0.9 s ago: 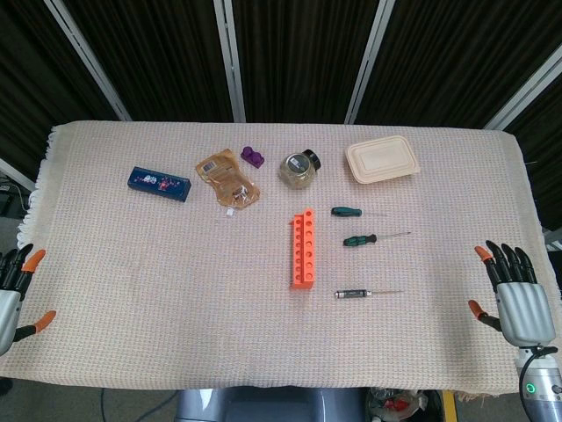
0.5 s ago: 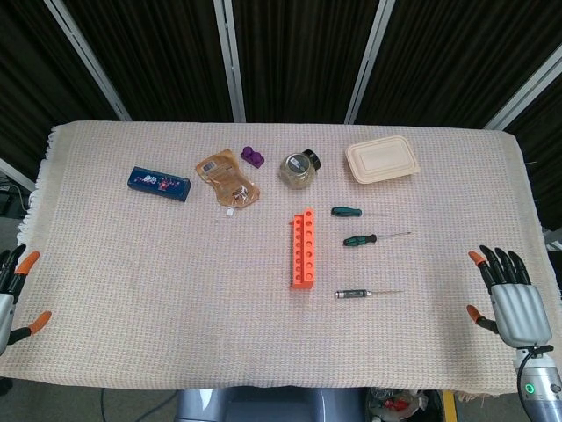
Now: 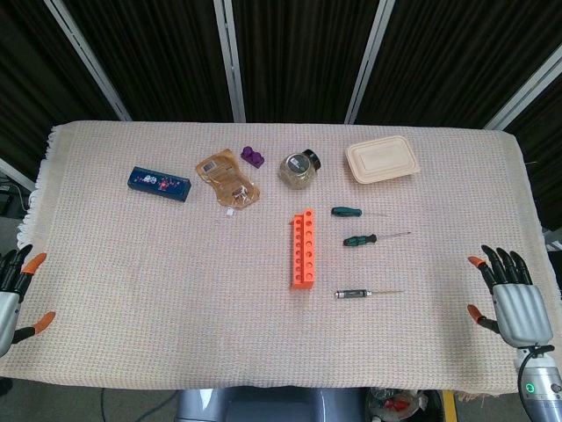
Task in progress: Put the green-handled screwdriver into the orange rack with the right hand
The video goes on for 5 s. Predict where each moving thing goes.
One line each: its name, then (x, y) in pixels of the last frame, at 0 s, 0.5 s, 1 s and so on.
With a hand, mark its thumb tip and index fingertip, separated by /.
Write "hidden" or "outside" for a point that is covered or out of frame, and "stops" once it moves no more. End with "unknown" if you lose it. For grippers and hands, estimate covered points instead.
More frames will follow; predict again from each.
teal-handled screwdriver: (350, 212) (350, 212) (350, 212) (350, 212) (350, 212) (350, 212) (350, 212) (350, 212) (351, 214) (351, 223) (352, 224)
left robot hand: (54, 313)/(45, 254) (58, 310)/(51, 252) (56, 305)/(49, 247) (54, 299)/(47, 240) (54, 296)/(47, 237) (54, 295)/(47, 237) (53, 295)/(46, 237) (51, 295)/(44, 237) (50, 295)/(42, 237) (54, 294)/(46, 236) (66, 296)/(62, 237)
right robot hand: (469, 305)/(469, 258) (449, 290)/(446, 258) (420, 272)/(411, 247) (387, 253)/(378, 234) (365, 242)/(358, 228) (357, 244)/(351, 228) (355, 244)/(349, 231) (354, 247)/(346, 236) (354, 249)/(348, 237) (355, 248)/(351, 234) (359, 246)/(355, 232)

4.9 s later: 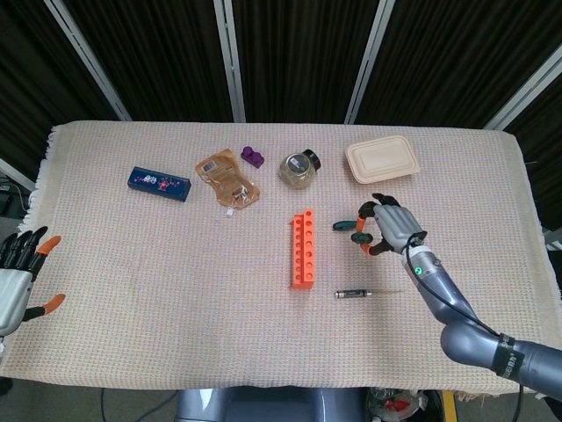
green and black screwdriver: (364, 239) (348, 244) (333, 241) (324, 240) (322, 244) (319, 253) (313, 258) (310, 257) (309, 254) (304, 251) (297, 254)
right robot hand: (362, 244)/(358, 231) (346, 251)/(344, 234) (332, 249)/(329, 232) (323, 248)/(319, 230) (321, 251)/(318, 235) (319, 260)/(314, 244) (312, 266)/(308, 251) (310, 264)/(307, 248) (310, 263)/(306, 244) (312, 268)/(305, 236) (317, 269)/(306, 225)

